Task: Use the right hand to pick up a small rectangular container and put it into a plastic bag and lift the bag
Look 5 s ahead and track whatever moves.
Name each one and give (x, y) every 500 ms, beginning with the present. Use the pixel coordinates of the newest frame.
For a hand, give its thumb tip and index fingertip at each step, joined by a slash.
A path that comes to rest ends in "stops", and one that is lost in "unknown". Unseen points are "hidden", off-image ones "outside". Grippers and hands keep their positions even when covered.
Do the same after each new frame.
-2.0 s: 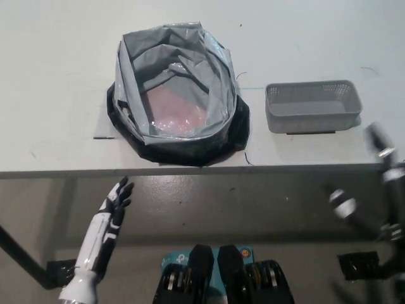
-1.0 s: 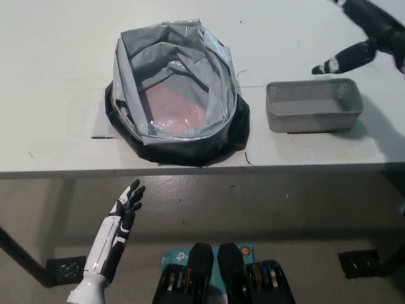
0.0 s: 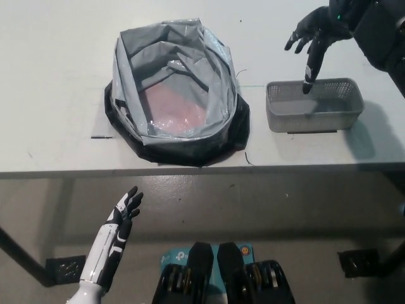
left hand: (128, 220)/(135, 187) (127, 222)/(135, 187) (126, 223)/(135, 189) (123, 220)/(132, 186) (121, 219)/(131, 185) (120, 220)/(129, 185) (119, 225)/(128, 190) stops
right hand: (305, 93)/(285, 49) (311, 104)/(290, 62) (309, 135)/(286, 96) (303, 147)/(280, 108) (302, 136)/(280, 93) (289, 101)/(265, 58) (306, 99)/(285, 56) (319, 99)/(304, 52) (317, 97)/(307, 47) (317, 95)/(306, 44) (324, 91)/(312, 40)

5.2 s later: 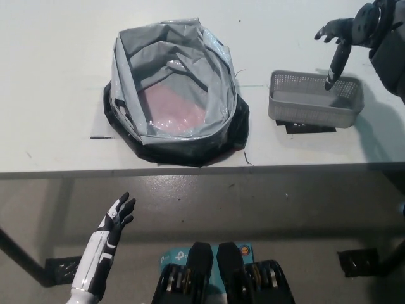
small gray rectangular basket: (316, 99) (316, 99) (316, 99) (315, 100) (316, 103) (321, 109) (306, 102) (271, 33) (183, 1) (140, 30) (149, 67)
left hand: (118, 226)/(127, 193) (122, 226)/(128, 193) (125, 225)/(130, 191) (126, 223)/(130, 188) (124, 220)/(129, 185) (124, 219)/(129, 184) (123, 218)/(128, 184) (120, 222)/(126, 188) (122, 227)/(128, 193) (127, 224)/(130, 189) (131, 220)/(130, 184)
right hand: (327, 89)/(315, 39) (324, 96)/(310, 48) (321, 107)/(305, 60) (312, 117)/(296, 72) (311, 125)/(296, 74) (312, 134)/(306, 82) (286, 110)/(308, 74) (250, 35)/(277, 20) (155, 0)/(191, 0) (110, 30)/(148, 15) (122, 66)/(156, 32)

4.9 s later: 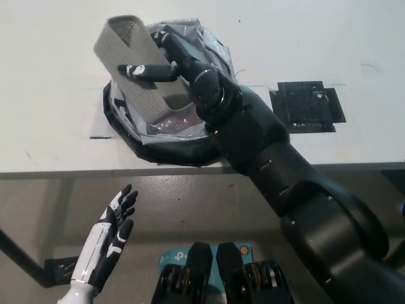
small gray rectangular basket: (146, 69) (161, 56) (166, 89) (168, 90) (168, 90) (168, 90) (168, 90) (171, 91) (184, 90) (191, 75) (193, 66)
gray and black plastic bag: (176, 94) (176, 94) (177, 96) (177, 96) (177, 96) (177, 96) (177, 97) (179, 99) (191, 88) (200, 69) (204, 58)
left hand: (131, 220)/(130, 184) (130, 220)/(130, 185) (129, 218)/(129, 183) (125, 213)/(128, 178) (128, 213)/(128, 177) (131, 218)/(128, 183) (135, 221)/(129, 186) (138, 220)/(129, 185) (138, 217)/(130, 180) (142, 213)/(130, 176) (143, 213)/(131, 177)
right hand: (118, 69)/(152, 35) (135, 54)/(171, 23) (154, 74)/(173, 34) (151, 39)/(180, 0) (202, 0)/(231, 0) (200, 39)/(230, 6) (192, 82)/(221, 39) (201, 99)/(225, 64) (230, 66)/(245, 43) (245, 21)/(265, 8) (254, 7)/(274, 3)

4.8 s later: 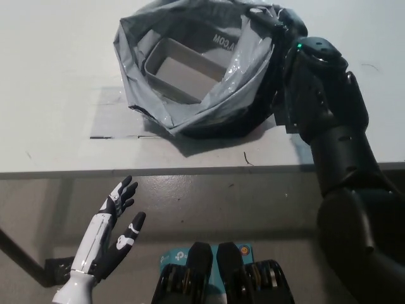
small gray rectangular basket: (190, 75) (197, 54) (174, 0) hidden hidden (160, 69) (172, 101) stops
gray and black plastic bag: (201, 67) (208, 44) (199, 0) hidden hidden (169, 54) (179, 86) (184, 85) stops
left hand: (143, 212)/(130, 176) (144, 213)/(131, 177) (144, 214)/(131, 179) (146, 197)/(134, 161) (148, 189)/(136, 152) (152, 197)/(140, 158) (156, 201)/(143, 162) (158, 202)/(144, 163) (158, 199)/(145, 161) (155, 184)/(146, 148) (153, 167)/(143, 131)
right hand: (247, 12)/(268, 5) (266, 0)/(283, 0) outside outside outside outside (201, 45)/(226, 25) (185, 32)/(223, 0) outside outside (262, 123)/(308, 15)

